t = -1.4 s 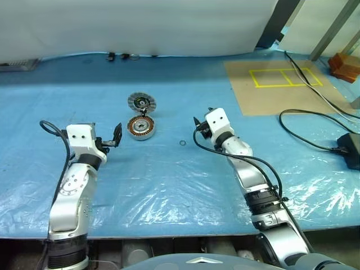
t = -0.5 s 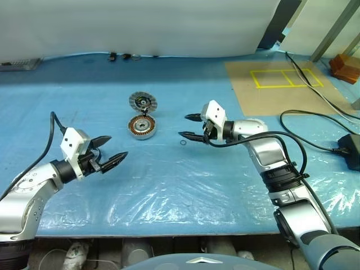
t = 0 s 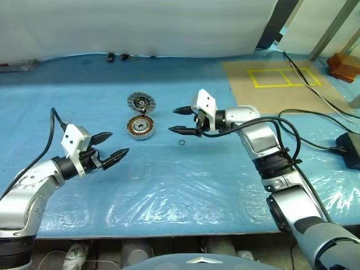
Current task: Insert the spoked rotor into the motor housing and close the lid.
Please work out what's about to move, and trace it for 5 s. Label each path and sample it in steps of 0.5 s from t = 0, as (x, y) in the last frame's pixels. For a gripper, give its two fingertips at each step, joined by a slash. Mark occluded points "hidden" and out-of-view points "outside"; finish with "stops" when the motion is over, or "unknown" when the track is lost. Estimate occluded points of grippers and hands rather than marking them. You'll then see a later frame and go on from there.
motor housing with copper coils: (141, 128) (141, 128) (141, 128) (139, 128) (141, 128) (140, 128) (139, 128) (139, 128) (139, 129) (135, 140) (149, 147)
round finned motor lid: (142, 103) (142, 103) (142, 103) (140, 102) (141, 102) (140, 102) (140, 102) (140, 103) (140, 104) (133, 114) (150, 122)
left gripper: (112, 133)/(129, 148) (111, 133)/(128, 148) (109, 134)/(127, 148) (108, 133)/(126, 147) (106, 137)/(126, 151) (107, 140)/(127, 152) (109, 142)/(129, 154) (113, 145)/(133, 157) (118, 148)/(137, 160) (122, 145)/(141, 158) (126, 141)/(144, 156)
right gripper: (168, 129)/(173, 111) (156, 133)/(159, 113) (143, 136)/(146, 115) (143, 145)/(138, 123) (135, 143)/(133, 124) (137, 142)/(135, 124) (137, 141)/(135, 124) (137, 141)/(136, 127) (137, 140)/(136, 128) (138, 150)/(135, 139) (155, 158)/(151, 146)

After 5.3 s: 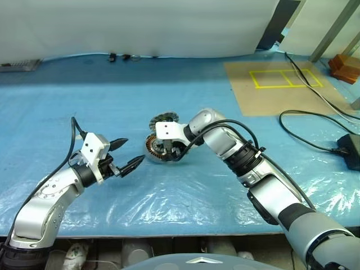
motor housing with copper coils: (160, 147) (158, 150) (155, 151) stops
round finned motor lid: (164, 123) (157, 124) (151, 124) stops
small dark ring washer: hidden hidden hidden hidden (182, 143) (180, 141) (178, 140) (177, 139) (178, 139) (176, 140) (169, 143)
left gripper: (128, 139)/(145, 155) (128, 139)/(145, 156) (126, 141)/(143, 156) (128, 141)/(144, 158) (130, 142)/(146, 159) (129, 142)/(145, 159) (129, 142)/(145, 159) (129, 142)/(145, 159) (129, 142)/(145, 159) (130, 143)/(146, 161) (134, 145)/(149, 164)
right gripper: (164, 159)/(162, 146) (163, 152)/(163, 135) (170, 145)/(174, 126) (174, 146)/(181, 130) (178, 147)/(188, 134) (177, 147)/(185, 137) (176, 147)/(183, 137) (174, 145)/(180, 136) (174, 142)/(179, 135) (174, 142)/(176, 137) (168, 146)/(168, 140)

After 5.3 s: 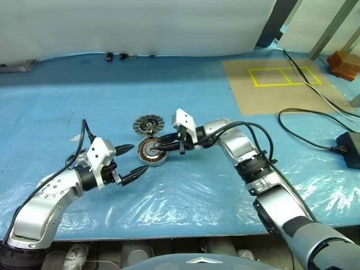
right gripper: (154, 148)/(156, 141) (150, 150)/(151, 145) (150, 150)/(152, 145) (150, 150)/(152, 145) (151, 151)/(152, 145) (152, 156)/(153, 139) (151, 149)/(151, 145) (147, 152)/(148, 148) (149, 149)/(150, 146) (149, 148)/(149, 145) (149, 151)/(150, 148)

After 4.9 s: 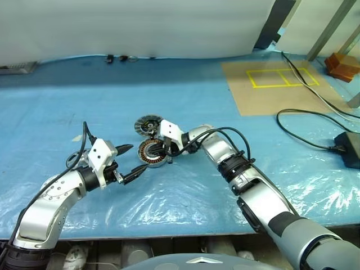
spoked rotor: (82, 160) (82, 160) (82, 160) (82, 160) (85, 158) (86, 158) (86, 158) (86, 158) (86, 158) (86, 158) (91, 162)
left gripper: (134, 145)/(149, 164) (134, 144)/(150, 163) (135, 143)/(150, 162) (104, 133)/(120, 153) (95, 130)/(101, 154) (93, 134)/(93, 159) (86, 142)/(86, 166) (84, 145)/(85, 167) (85, 147)/(85, 166) (87, 150)/(87, 167) (91, 156)/(91, 165)
right gripper: (150, 152)/(150, 148) (147, 149)/(148, 146) (147, 144)/(147, 142) (173, 143)/(173, 142) (188, 144)/(188, 142) (185, 150)/(185, 148) (179, 146)/(179, 144) (177, 145)/(177, 143) (178, 147)/(178, 145) stops

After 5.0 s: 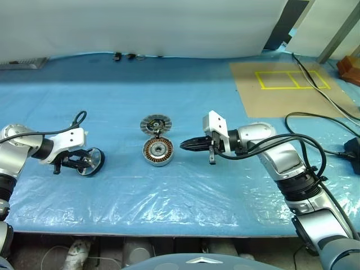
spoked rotor: (91, 162) (97, 168) (143, 148) (150, 145) (155, 147) (158, 148) stops
left gripper: (91, 156)/(91, 165) (96, 162)/(98, 171) (139, 142)/(142, 152) (147, 138)/(150, 148) (151, 139)/(154, 150) (152, 139)/(155, 154) (154, 135)/(156, 150) (155, 134)/(157, 150) (160, 134)/(161, 150) (159, 136)/(161, 151) (158, 137)/(161, 152)
right gripper: (180, 147)/(180, 145) (184, 146)/(184, 144) (189, 143)/(189, 141) (190, 152)/(190, 149) (188, 152)/(188, 149) (188, 148)/(188, 146) (188, 148)/(188, 146) (189, 149)/(189, 147) stops

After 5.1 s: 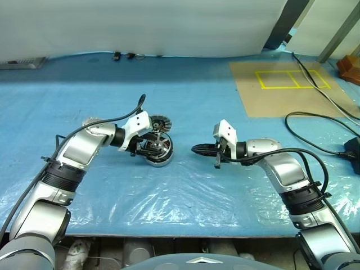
round finned motor lid: (156, 125) (158, 125) (157, 127) (159, 129) (164, 130) (163, 130) (162, 130) (160, 129) (159, 129) (159, 131) (158, 134)
spoked rotor: (158, 147) (159, 147) (159, 149) (158, 152) (160, 155) (160, 155) (158, 155) stops
left gripper: (158, 138)/(161, 152) (159, 140)/(162, 150) (157, 142)/(159, 153) (154, 143)/(156, 157) (151, 144)/(153, 160) (142, 146)/(148, 160) (136, 147)/(147, 158) (137, 144)/(148, 155) (133, 136)/(144, 145) (132, 135)/(142, 146) (125, 134)/(136, 145)
right gripper: (191, 150)/(191, 148) (190, 149)/(190, 147) (191, 151)/(191, 149) (193, 152)/(193, 150) (186, 152)/(186, 150) (172, 152)/(172, 149) (158, 150)/(158, 147) (155, 153)/(155, 151) (178, 141)/(178, 138) (160, 123)/(161, 121) (145, 125)/(145, 123)

